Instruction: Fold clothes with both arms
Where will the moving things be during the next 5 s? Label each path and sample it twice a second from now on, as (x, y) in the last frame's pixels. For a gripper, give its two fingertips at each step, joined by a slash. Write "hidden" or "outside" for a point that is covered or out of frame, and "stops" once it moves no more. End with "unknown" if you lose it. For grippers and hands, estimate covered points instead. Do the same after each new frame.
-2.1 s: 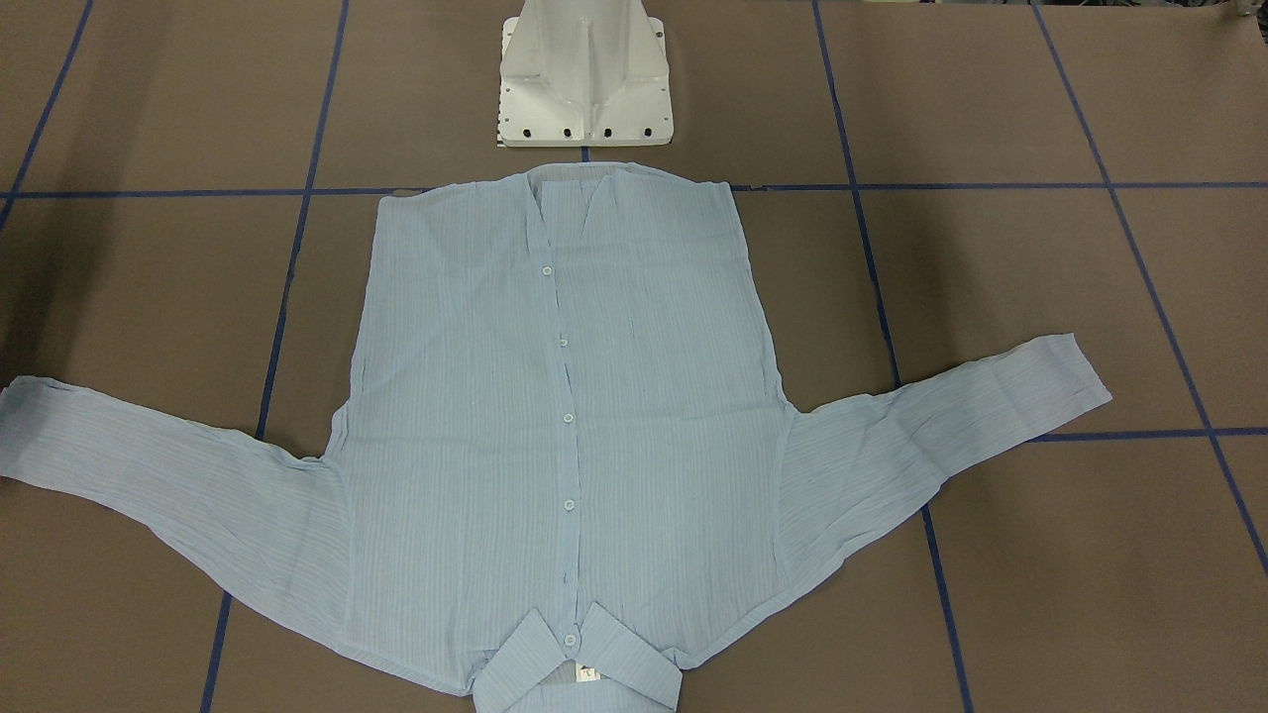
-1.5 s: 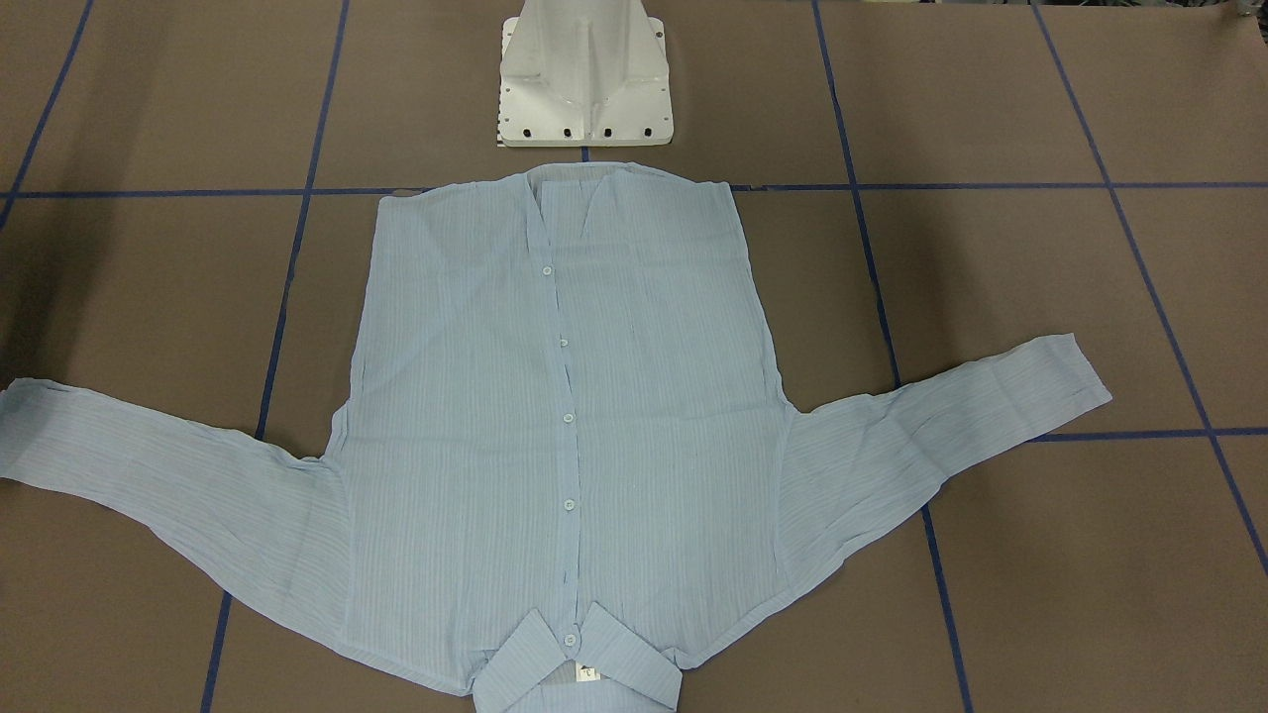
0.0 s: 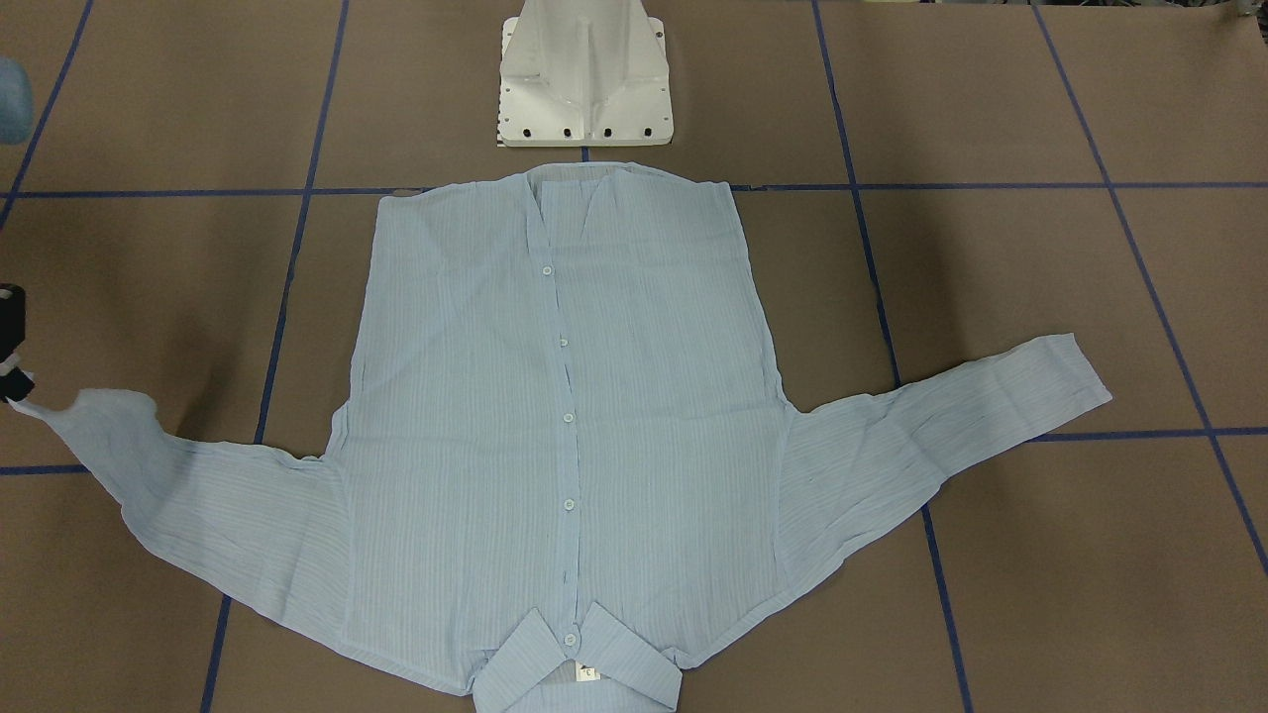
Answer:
light blue button-up shirt: (561, 444) (576, 444) (588, 442) (599, 439) (607, 438) stops
robot's left gripper: outside outside outside outside outside outside outside outside outside outside (1204, 363)/(1144, 365)
robot's right gripper: (17, 398)/(17, 398) (226, 418)/(225, 418) (381, 405)/(381, 405) (485, 402)/(485, 402) (592, 428)/(592, 428) (650, 471)/(650, 472) (669, 488)/(668, 488) (685, 511)/(682, 511) (735, 509)/(674, 521) (720, 482)/(636, 498) (588, 426)/(501, 435)

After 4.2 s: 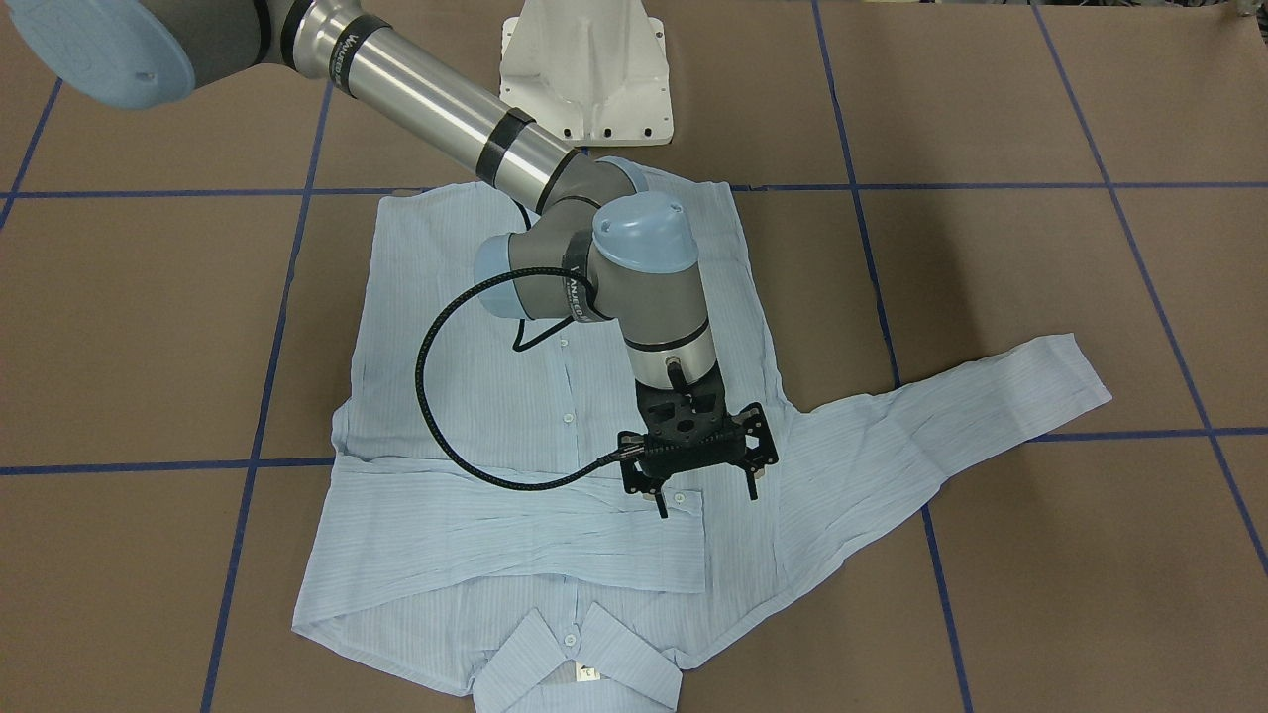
robot's left gripper: outside outside/(1230, 378) (1147, 331)/(1094, 338) (1113, 328)/(1066, 344) (1104, 344)/(1062, 360) (1087, 346)/(1051, 359) (1090, 343)/(1055, 356) (1089, 344)/(1058, 355) stops
robot's right gripper: (748, 498)/(666, 514) (676, 461)/(591, 474) (503, 380)/(414, 390) (395, 344)/(303, 358) stops

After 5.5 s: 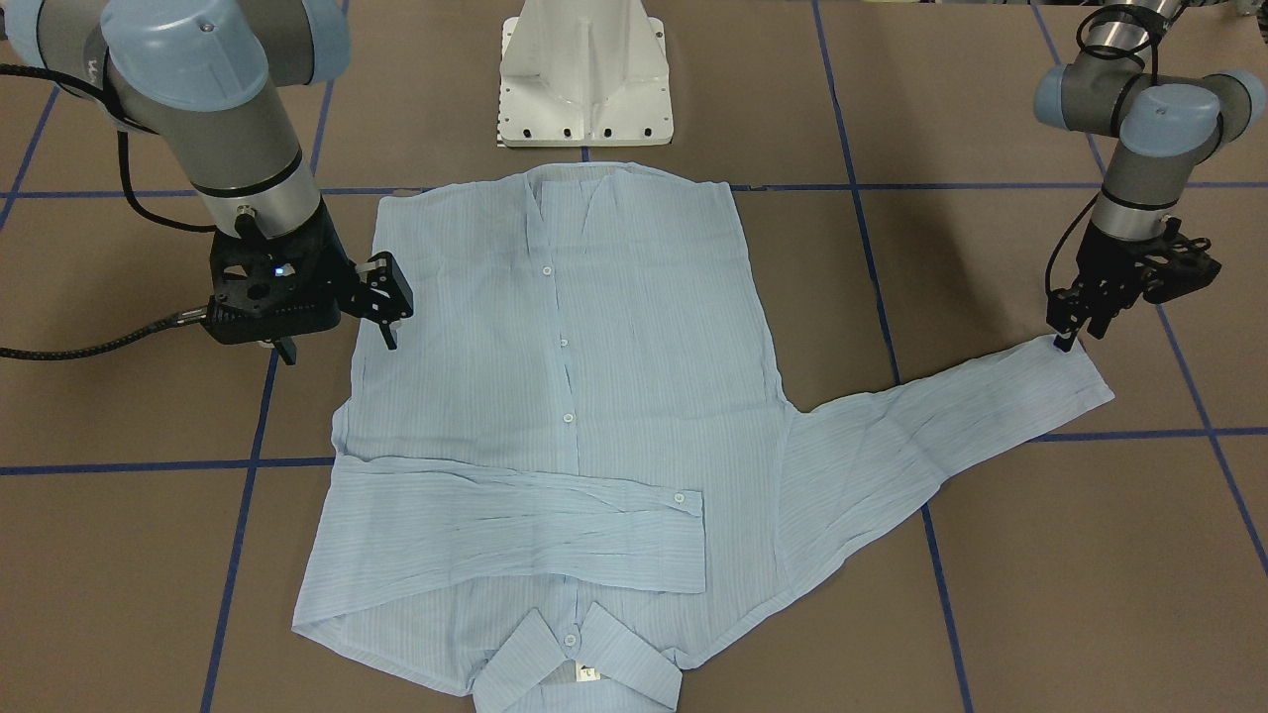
robot's left gripper: (1092, 338)/(1060, 350) (1090, 339)/(1060, 350) (1089, 339)/(1059, 349) (1084, 341)/(1063, 349) (1079, 343)/(1067, 348) (1082, 342)/(1064, 348) (1082, 342)/(1064, 348) (1079, 342)/(1063, 348) (1069, 345)/(1069, 345) (1058, 349)/(1057, 349) (995, 417)/(995, 418)
robot's right gripper: (390, 345)/(298, 359) (389, 345)/(297, 359) (389, 346)/(297, 360) (388, 346)/(296, 360) (387, 346)/(294, 360) (386, 347)/(294, 361) (386, 346)/(293, 360) (385, 347)/(292, 360) (384, 347)/(291, 360) (369, 342)/(277, 354) (334, 341)/(245, 350)

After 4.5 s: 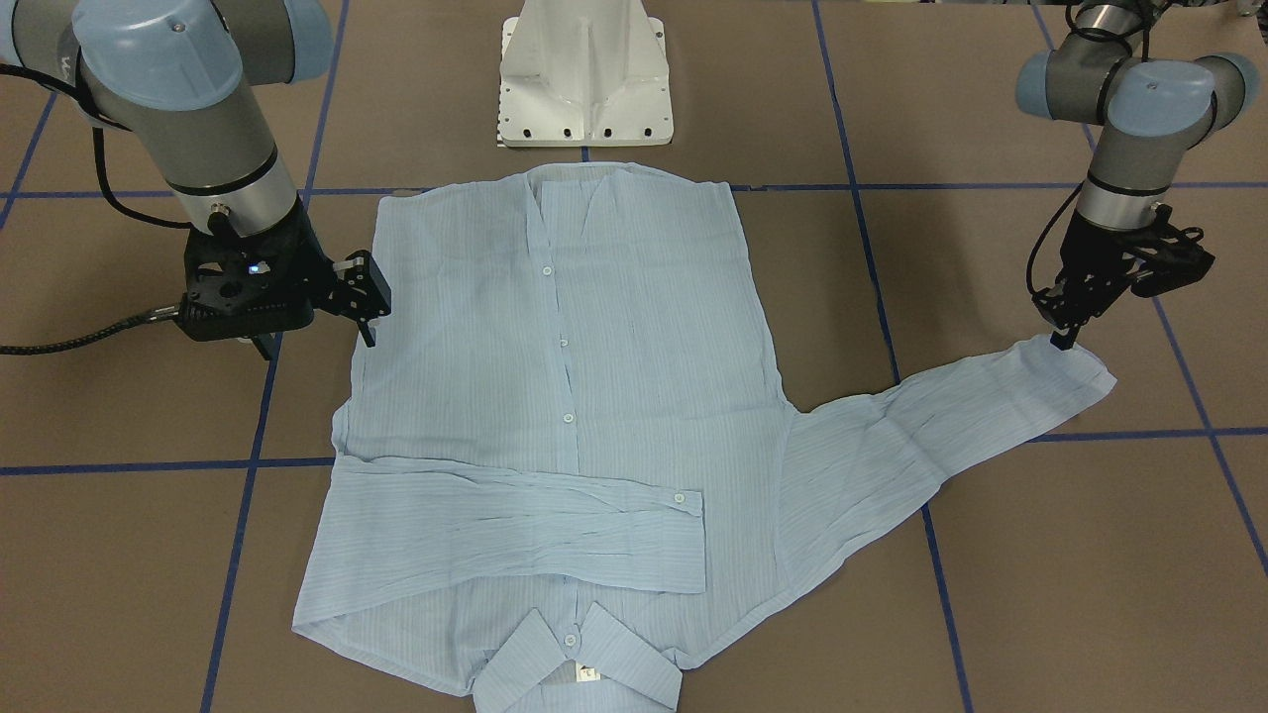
light blue button-up shirt: (610, 438) (599, 439) (587, 439) (576, 438) stops
robot's left gripper: (1057, 350)/(1057, 350) (994, 418)/(994, 418) (850, 462)/(850, 463) (637, 396)/(637, 396) (546, 344)/(546, 344) (498, 353)/(497, 353) (588, 373)/(588, 373) (723, 327)/(723, 327) (851, 260)/(850, 260) (837, 301)/(837, 301) (740, 395)/(740, 395)
robot's right gripper: (369, 342)/(277, 354) (334, 341)/(245, 350) (270, 327)/(181, 334) (227, 321)/(136, 330) (221, 324)/(130, 331) (217, 328)/(126, 335) (213, 332)/(121, 340) stops

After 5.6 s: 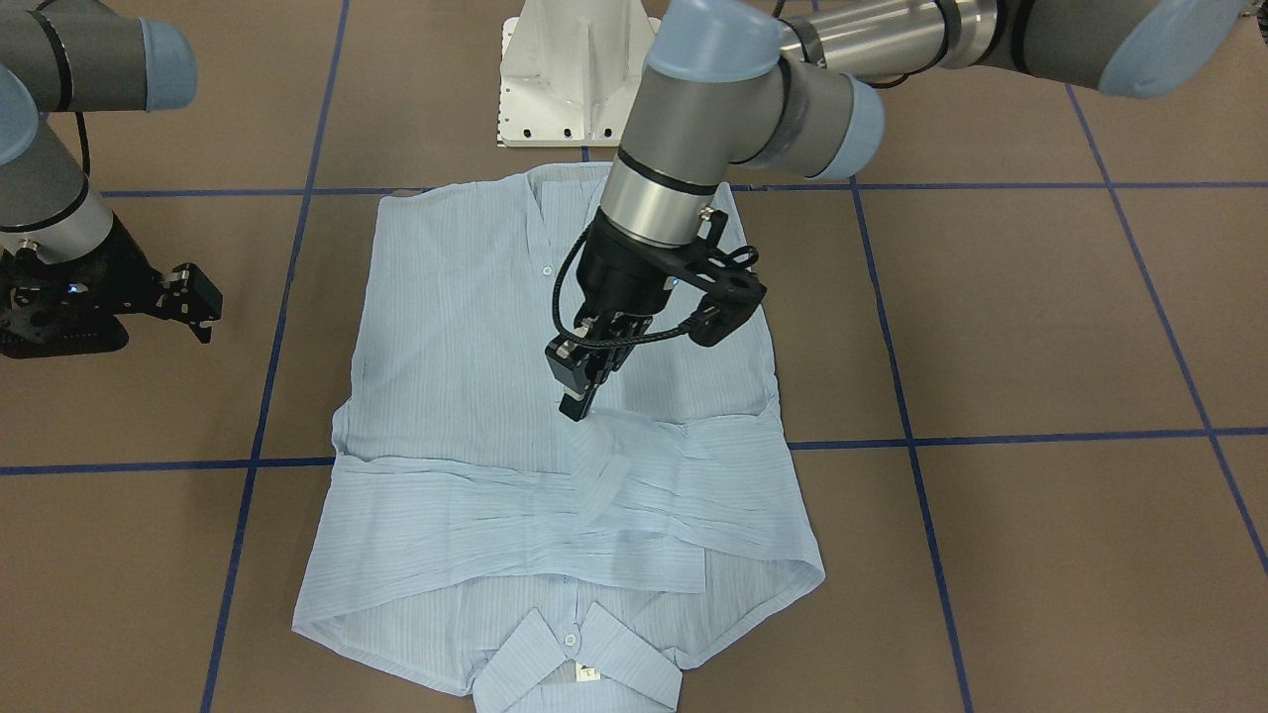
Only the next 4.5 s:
robot's left gripper: (575, 415)/(575, 415) (508, 400)/(508, 400) (469, 399)/(468, 399) (453, 385)/(439, 390) (517, 363)/(453, 373) (596, 321)/(531, 325) (684, 266)/(618, 266) (736, 246)/(671, 246) stops
robot's right gripper: (205, 337)/(112, 344) (204, 338)/(111, 345) (194, 339)/(100, 345) (186, 340)/(92, 345) (186, 340)/(92, 346) (196, 331)/(104, 337) (277, 305)/(200, 311) (360, 243)/(291, 246) (402, 211)/(338, 214) (415, 208)/(353, 209)

